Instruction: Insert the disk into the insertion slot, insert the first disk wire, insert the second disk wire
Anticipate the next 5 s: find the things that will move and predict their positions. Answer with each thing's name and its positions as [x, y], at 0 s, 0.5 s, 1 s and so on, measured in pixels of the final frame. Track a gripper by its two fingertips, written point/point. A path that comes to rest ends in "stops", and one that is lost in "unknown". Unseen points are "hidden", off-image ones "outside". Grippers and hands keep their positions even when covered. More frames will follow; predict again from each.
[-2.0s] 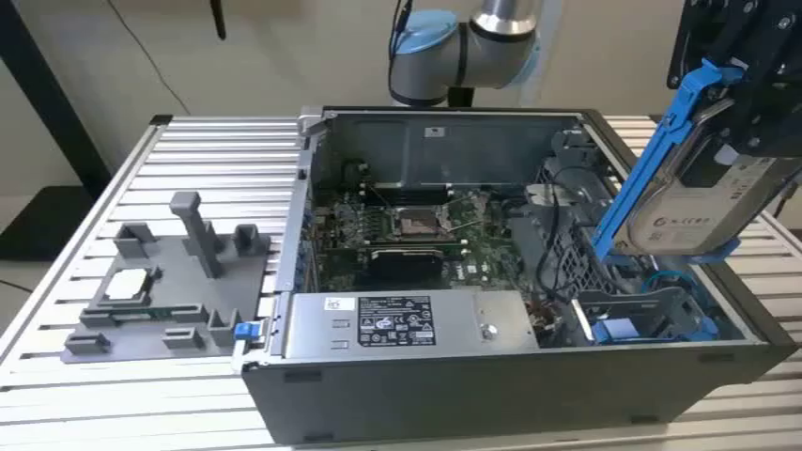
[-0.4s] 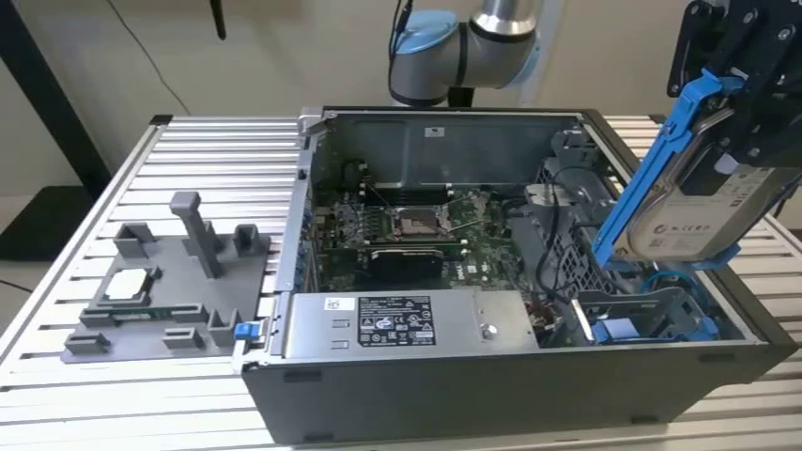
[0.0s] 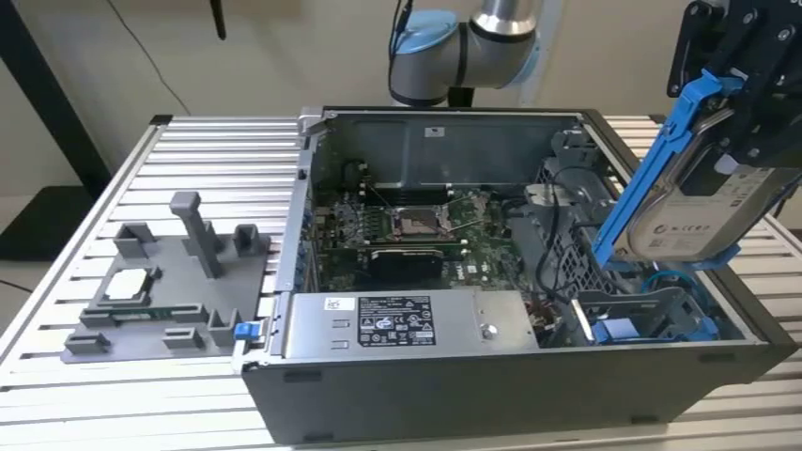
hard disk in blue caddy: [710, 177] [710, 178] [708, 181] [706, 188] [702, 196] [699, 204] [697, 208] [695, 212] [695, 213] [694, 215] [692, 218]
gripper: [684, 180]/[684, 180] [684, 180]/[684, 180] [683, 183]/[683, 183] [679, 191]/[679, 191] [677, 199]/[677, 199] [675, 205]/[675, 205] [673, 210]/[673, 210] [672, 213]/[672, 213] stops

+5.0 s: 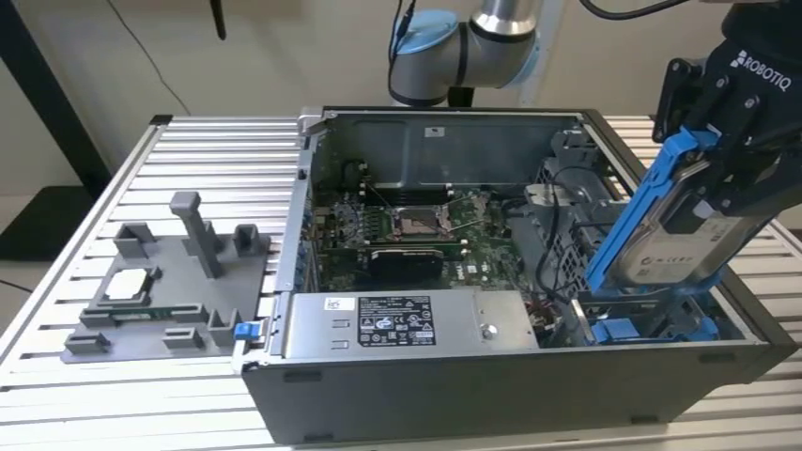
hard disk in blue caddy: [692, 218] [690, 222] [688, 225] [686, 229] [684, 233] [681, 239] [678, 244] [675, 252] [671, 259] [667, 268] [660, 279]
gripper: [668, 217]/[668, 217] [667, 220]/[667, 220] [665, 223]/[665, 223] [662, 227]/[662, 227] [659, 232]/[659, 232] [658, 238]/[658, 238] [658, 243]/[658, 243] [654, 250]/[654, 250] [649, 257]/[649, 257] [644, 264]/[644, 264] [641, 268]/[641, 268]

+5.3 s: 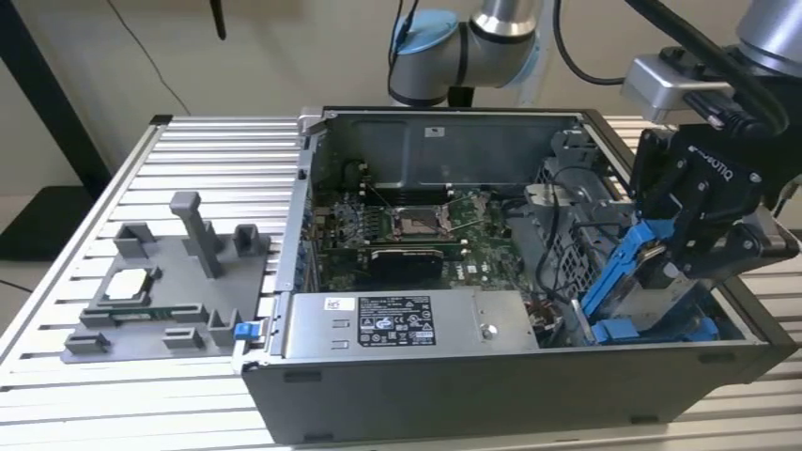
hard disk in blue caddy: [655, 286] [657, 285] [656, 282] [654, 281] [651, 282] [649, 283] [649, 283] [648, 282] [646, 283] [639, 298] [632, 312]
gripper: [626, 223]/[677, 299] [630, 215]/[683, 291] [625, 208]/[673, 285] [623, 212]/[670, 289] [636, 257]/[636, 257] [636, 257]/[636, 257] [636, 256]/[636, 256] [636, 250]/[636, 250] [638, 245]/[638, 245] [637, 226]/[654, 255] [630, 196]/[678, 276]

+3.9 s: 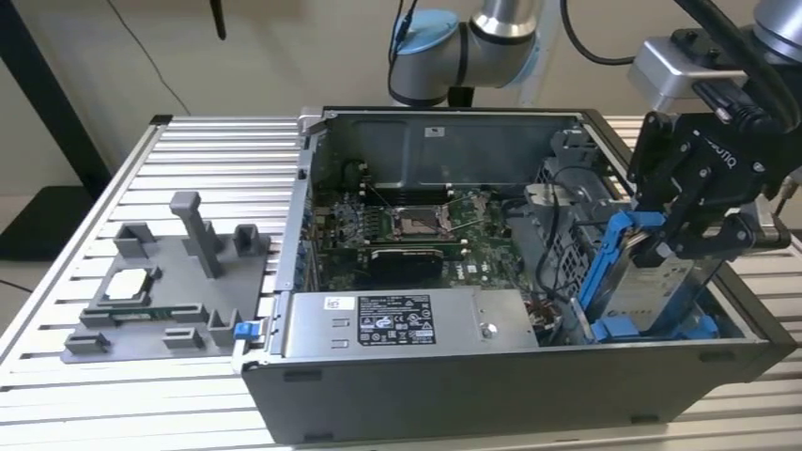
hard disk in blue caddy: [648, 281] [641, 295] [633, 309] [626, 323] [619, 337] stops
gripper: [638, 245]/[638, 245] [642, 242]/[642, 242] [629, 197]/[677, 277] [631, 189]/[679, 269] [628, 182]/[672, 263] [628, 186]/[674, 265] [623, 189]/[669, 268] [617, 189]/[664, 265] [614, 188]/[661, 263] stops

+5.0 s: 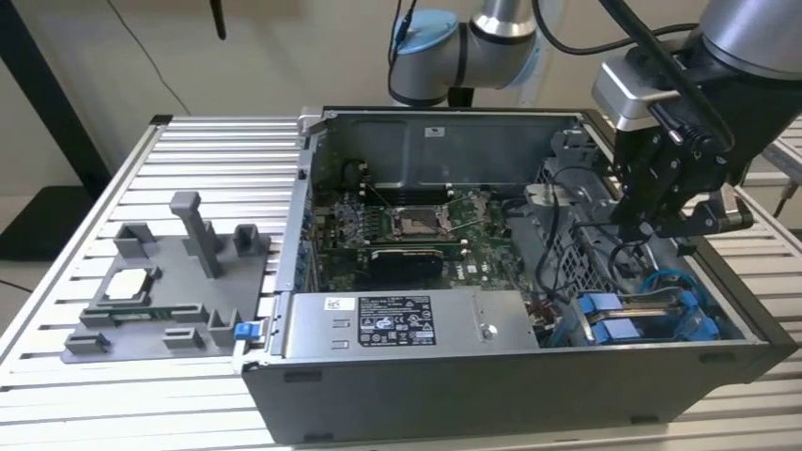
gripper: [610, 184]/[658, 258] [611, 184]/[660, 257] [614, 183]/[664, 257] [615, 183]/[665, 257] [632, 226]/[632, 226] [632, 226]/[632, 226] [632, 226]/[632, 226] [632, 226]/[632, 226] [635, 230]/[635, 230] [640, 235]/[640, 235] [645, 240]/[645, 240]

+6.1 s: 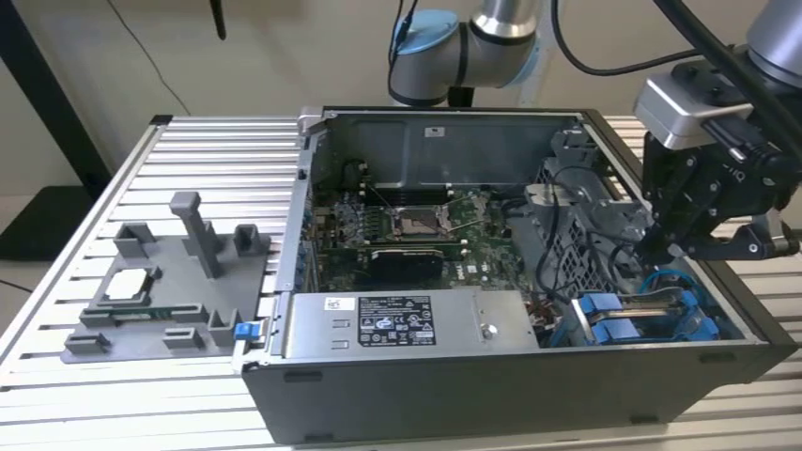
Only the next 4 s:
gripper: [653, 253]/[653, 253] [658, 261]/[658, 261] [664, 268]/[664, 268] [664, 269]/[664, 269] [665, 269]/[665, 269] [665, 269]/[665, 269] [659, 271]/[659, 271] [659, 273]/[659, 273] [666, 277]/[666, 277]

